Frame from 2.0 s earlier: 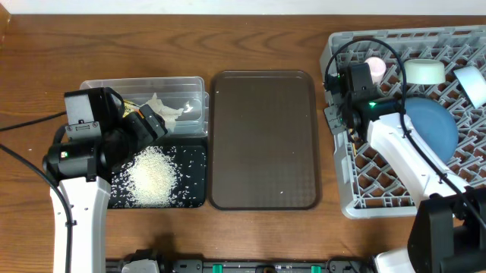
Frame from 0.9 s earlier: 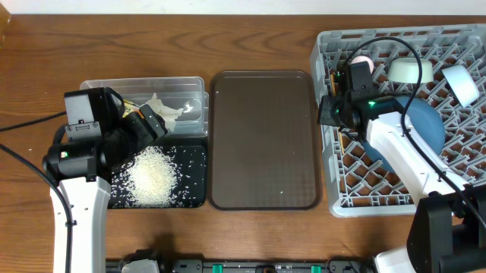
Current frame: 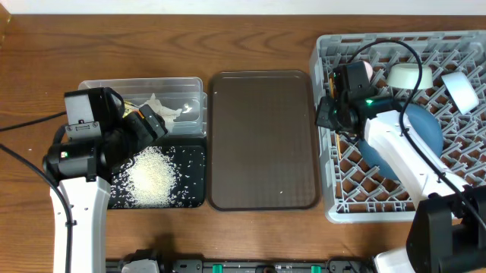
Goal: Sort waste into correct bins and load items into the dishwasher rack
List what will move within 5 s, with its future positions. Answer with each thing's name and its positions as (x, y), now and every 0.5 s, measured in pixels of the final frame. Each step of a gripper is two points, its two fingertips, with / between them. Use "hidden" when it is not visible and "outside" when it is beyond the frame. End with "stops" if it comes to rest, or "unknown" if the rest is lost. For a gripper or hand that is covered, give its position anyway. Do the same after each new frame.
grey dishwasher rack: (402, 125) (402, 128) (402, 133) (403, 139) (403, 142) stops
blue plate: (400, 141) (401, 145) (402, 150) (404, 156) stops
pink cup: (356, 77) (356, 80) (357, 85) (358, 91) (358, 93) (358, 94) hidden hidden hidden (358, 94) (358, 94)
pale green bowl: (410, 77) (411, 80) (411, 84) (413, 89) (413, 92) (413, 93) hidden hidden hidden hidden (413, 93)
light blue bowl: (460, 93) (461, 96) (462, 100) (464, 105) stops
wooden chopsticks: (335, 118) (336, 121) (336, 126) (337, 131) stops
right gripper: (318, 123)/(326, 122) (318, 126)/(326, 125) (318, 129)/(326, 129) (319, 134)/(327, 134) (318, 138)/(328, 138) (317, 141)/(331, 141) (319, 111)/(352, 115) (319, 111)/(352, 115) (319, 111)/(352, 115) (334, 82)/(368, 93) (417, 118)/(473, 124)

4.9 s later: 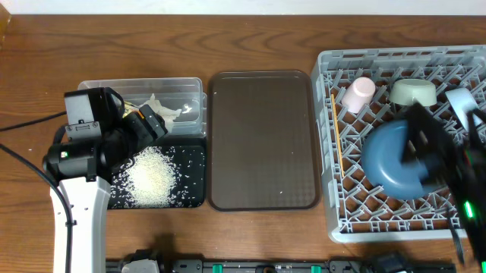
left gripper: (128, 115)/(153, 136) (128, 115)/(153, 136) (128, 115)/(153, 136) (128, 115)/(153, 136) (128, 115)/(153, 136) (128, 115)/(153, 136) (128, 121)/(154, 144) (131, 150)/(163, 168) (142, 151)/(175, 157) (144, 153)/(181, 152) (139, 153)/(179, 152)
right gripper: (415, 105)/(472, 111) (416, 155)/(464, 160) (378, 144)/(418, 148) (368, 149)/(406, 158) stops

